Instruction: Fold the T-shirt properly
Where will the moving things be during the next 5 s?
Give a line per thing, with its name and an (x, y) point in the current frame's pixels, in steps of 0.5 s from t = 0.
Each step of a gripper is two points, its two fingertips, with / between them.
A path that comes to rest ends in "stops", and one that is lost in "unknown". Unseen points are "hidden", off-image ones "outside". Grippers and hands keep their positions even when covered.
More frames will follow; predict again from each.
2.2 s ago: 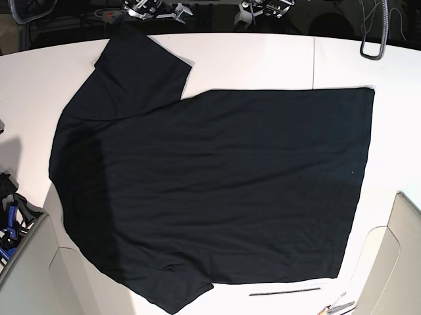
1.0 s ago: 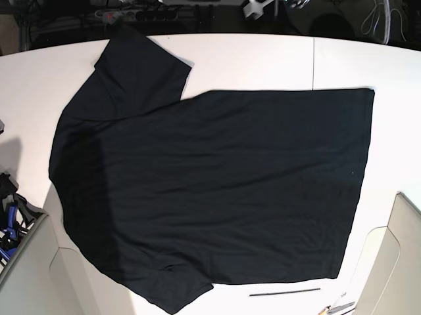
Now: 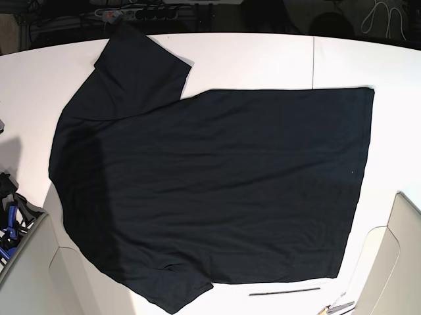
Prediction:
robot's left gripper: outside outside (343, 14)/(327, 7) (367, 59)/(346, 49) (377, 77)/(357, 71) (394, 94)/(372, 92) (374, 101)/(353, 99) (381, 104)/(360, 105) (362, 100)/(342, 98) (348, 98)/(344, 97) (367, 113)/(365, 112)
robot's right gripper: outside outside (128, 47)/(112, 57) (71, 56)/(53, 60) (77, 62)/(61, 64) (105, 54)/(90, 56) (109, 53)/(94, 56) (110, 53)/(95, 56) (112, 53)/(97, 56) (121, 50)/(116, 51) (89, 72)/(88, 72)

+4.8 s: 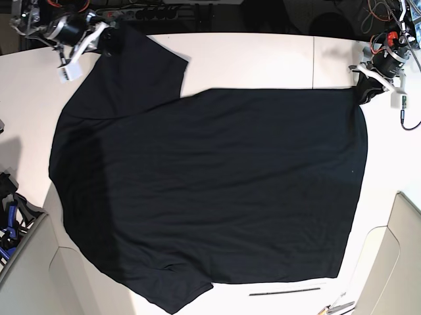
black T-shirt: (201, 175) (203, 189) (206, 203) (208, 215) (207, 216) (206, 216) (206, 217) (206, 217) (207, 217) (204, 185) (201, 153)
robot's left gripper: (349, 101)/(348, 101) (370, 135)/(369, 135) (358, 170)/(357, 170) (359, 198)/(358, 198) (366, 189)/(354, 191) (380, 162)/(372, 168) (367, 169)/(353, 175) (353, 179)/(346, 181) (350, 178)/(349, 179) (358, 155)/(357, 155) (366, 96)/(365, 96)
robot's right gripper: (110, 50)/(110, 50) (72, 111)/(71, 111) (70, 170)/(69, 170) (93, 209)/(92, 209) (90, 183)/(78, 179) (42, 157)/(33, 150) (56, 157)/(46, 150) (76, 167)/(65, 161) (78, 162)/(77, 162) (59, 134)/(58, 133) (52, 88)/(51, 87)

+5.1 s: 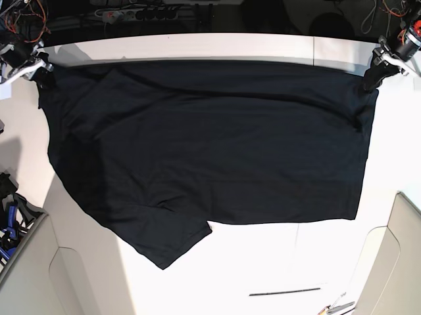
black T-shirt: (201, 146) (195, 138) (195, 138) (195, 138) (195, 138) (195, 138) (195, 138) (195, 138) (194, 134) (193, 120) (191, 112)
robot's left gripper: (366, 91)/(365, 91) (362, 83)/(357, 83) (402, 104)/(395, 105) (396, 155)/(379, 153) (380, 192)/(365, 193) (358, 192)/(344, 195) (346, 194)/(332, 197) (345, 195)/(344, 195) (357, 195)/(357, 195) (363, 167)/(362, 167) (359, 129)/(358, 129)
robot's right gripper: (47, 85)/(46, 85) (38, 81)/(30, 77) (1, 110)/outside (14, 185)/(2, 179) (51, 207)/(38, 200) (61, 194)/(48, 185) (85, 204)/(72, 195) (90, 193)/(89, 192) (78, 204)/(78, 204) (62, 173)/(61, 173) (53, 135)/(52, 135)

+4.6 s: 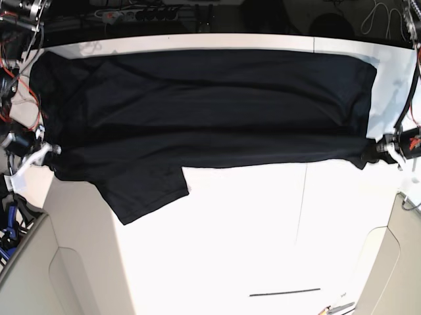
black T-shirt: (193, 117) (190, 111) (187, 105) (187, 103) (187, 101) (195, 96) (199, 90) stops
robot's left gripper: (362, 159)/(361, 159) (356, 130)/(355, 130) (353, 129)/(352, 129) (353, 129)/(352, 129) (353, 130)/(352, 129) (360, 133)/(360, 133) (365, 104)/(364, 103) (364, 101)/(354, 93) (385, 99)/(368, 92) (382, 95)/(364, 91) (368, 90)/(352, 87)
robot's right gripper: (62, 167)/(62, 166) (55, 133)/(49, 132) (39, 177)/(27, 172) (84, 171)/(70, 169) (130, 174)/(121, 173) (101, 176)/(100, 176) (64, 112)/(63, 113) (71, 113)/(52, 113) (63, 124)/(63, 124) (100, 105)/(100, 105) (101, 106)/(101, 106)

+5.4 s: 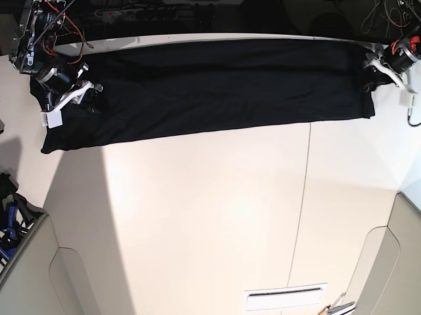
black T-shirt: (198, 89) (197, 93) (224, 103) (216, 102) (201, 100) (191, 99) (191, 99) (192, 99) (179, 107) (154, 120) (151, 138)
robot's left gripper: (355, 87)/(347, 85) (354, 100)/(352, 100) (383, 127)/(382, 126) (363, 141)/(361, 140) (250, 113)/(248, 111) (216, 117)/(199, 97) (195, 118)/(177, 97) (220, 133)/(202, 111) (263, 149)/(242, 132) (316, 131)/(294, 119) (307, 115)/(287, 104)
robot's right gripper: (102, 106)/(101, 106) (96, 115)/(96, 115) (79, 130)/(79, 130) (79, 130)/(79, 130) (75, 129)/(75, 129) (55, 127)/(39, 122) (75, 111)/(63, 105) (116, 108)/(103, 104) (119, 98)/(117, 98) (68, 127)/(66, 127) (84, 179)/(81, 180)

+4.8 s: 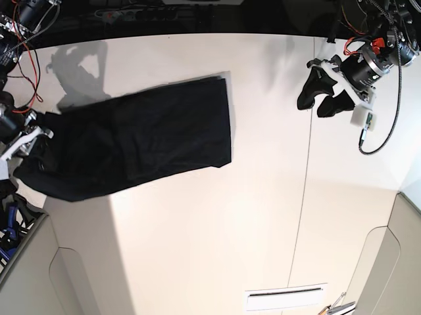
black T-shirt: (128, 137) (187, 138) (211, 130) (216, 118) (216, 118) (216, 118) (218, 119) (224, 119) (224, 144) (224, 168) (224, 168)
robot's left gripper: (313, 116)/(292, 105) (283, 100)/(265, 89) (333, 112)/(315, 107) (364, 115)/(352, 112) (336, 103)/(336, 102) (242, 95)/(242, 94) (205, 78)/(205, 78) (224, 110)/(224, 110) (235, 147)/(235, 147) (236, 193)/(236, 193) (254, 183)/(253, 183)
robot's right gripper: (52, 166)/(49, 166) (175, 158)/(172, 160) (251, 80)/(238, 107) (269, 74)/(258, 103) (225, 167)/(225, 167) (205, 203)/(205, 203) (203, 164)/(203, 164) (192, 166)/(192, 166) (172, 169)/(172, 169) (169, 126)/(169, 126) (139, 175)/(139, 175)

